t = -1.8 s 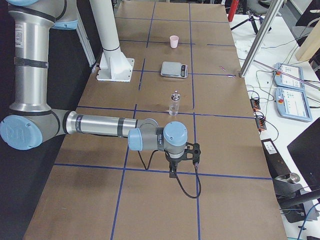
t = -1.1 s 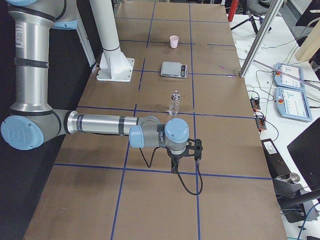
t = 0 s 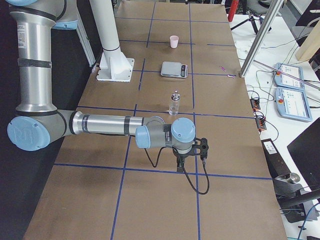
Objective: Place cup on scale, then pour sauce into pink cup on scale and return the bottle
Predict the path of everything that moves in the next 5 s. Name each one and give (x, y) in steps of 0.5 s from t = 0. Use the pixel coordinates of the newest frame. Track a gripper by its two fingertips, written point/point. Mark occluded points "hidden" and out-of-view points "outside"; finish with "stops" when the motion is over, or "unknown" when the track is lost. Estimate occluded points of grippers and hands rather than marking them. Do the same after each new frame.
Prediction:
pink cup: (174, 41) (174, 41) (174, 41) (174, 41) (174, 41) (174, 41) (174, 41) (174, 43) (176, 46) (177, 48) (176, 54)
robot's left gripper: (187, 1)/(186, 5) (181, 12)/(183, 16) (175, 23)/(178, 27) (172, 29)/(175, 33) (171, 33)/(173, 38) (172, 35)/(174, 40) (172, 38)/(173, 40) (172, 37)/(172, 38) (175, 33)/(175, 33) (175, 44)/(176, 45) (173, 57)/(173, 57)
robot's right gripper: (181, 150)/(180, 167) (183, 148)/(182, 166) (186, 145)/(185, 163) (187, 144)/(186, 162) (188, 143)/(188, 160) (188, 142)/(188, 160) (188, 142)/(188, 160) (189, 142)/(188, 160) (189, 141)/(189, 158) (190, 139)/(190, 156) (190, 138)/(190, 156)

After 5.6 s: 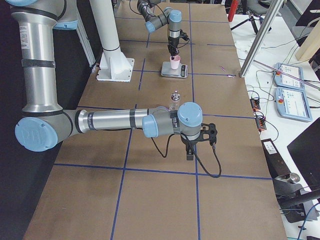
robot's left gripper: (172, 59)/(173, 60) (171, 59)/(173, 60) (168, 50)/(172, 55) (169, 42)/(173, 46) (174, 29)/(177, 34) (181, 17)/(182, 21) (188, 7)/(186, 12) outside/(193, 1) outside stops
robot's right gripper: (190, 138)/(190, 156) (190, 138)/(190, 156) (191, 137)/(191, 154) (183, 110)/(183, 127) (174, 82)/(173, 96) (167, 78)/(166, 89) (164, 83)/(164, 94) (165, 91)/(166, 102) (167, 97)/(167, 108) (169, 99)/(170, 109) (170, 101)/(170, 111)

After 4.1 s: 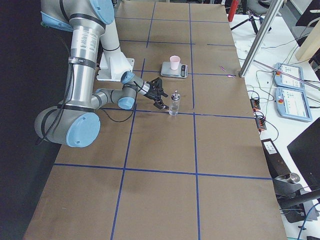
clear glass sauce bottle: (174, 104) (174, 104) (174, 104) (174, 104) (174, 104) (174, 104) (174, 104) (174, 104) (175, 104) (178, 99) (181, 88)
robot's right gripper: (167, 97)/(168, 108) (169, 99)/(170, 109) (170, 102)/(170, 111) (170, 102)/(171, 112) (172, 102)/(173, 112) (174, 101)/(175, 110) (175, 102)/(176, 111) (175, 102)/(176, 111) (177, 102)/(177, 110) (180, 101)/(180, 107) (183, 87)/(184, 93)

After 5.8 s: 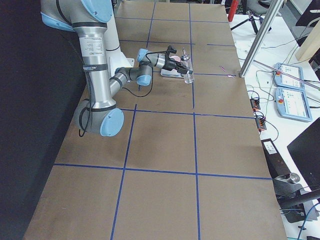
clear glass sauce bottle: (187, 67) (186, 64) (186, 61) (186, 64) (186, 67) (186, 64) (186, 62) (186, 58) (186, 54) (186, 55) (185, 57)
robot's right gripper: (189, 69)/(192, 73) (190, 64)/(193, 64) (188, 64)/(191, 62) (189, 70)/(191, 65) (189, 71)/(191, 64) (188, 69)/(190, 61) (188, 66)/(190, 58) (189, 63)/(190, 53) (189, 59)/(190, 49) (189, 58)/(189, 48) (188, 61)/(189, 52)

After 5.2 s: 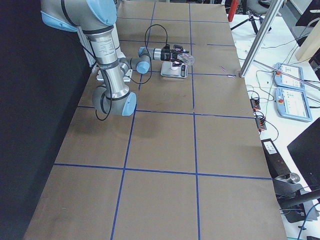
clear glass sauce bottle: (185, 58) (184, 56) (184, 53) (183, 53) (184, 58) (185, 66) (184, 82) (182, 93) (180, 97) (178, 101) (176, 103)
robot's right gripper: (188, 62)/(189, 53) (188, 64)/(189, 57) (187, 62)/(189, 56) (185, 55)/(187, 54) (186, 55)/(188, 58) (187, 67)/(188, 72) (186, 85)/(186, 91) (186, 94)/(185, 100) (185, 100)/(183, 106) (181, 102)/(180, 108) (178, 101)/(177, 108)

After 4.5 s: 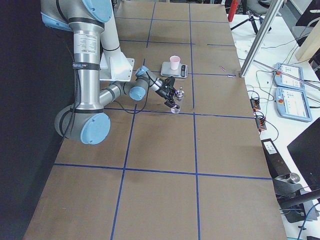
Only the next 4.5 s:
robot's right gripper: (181, 101)/(179, 108) (178, 101)/(177, 108) (178, 104)/(176, 110) (178, 104)/(176, 110) (177, 102)/(175, 111) (174, 101)/(172, 110) (169, 102)/(167, 111) (163, 101)/(161, 110) (155, 97)/(153, 106) (149, 84)/(146, 93)

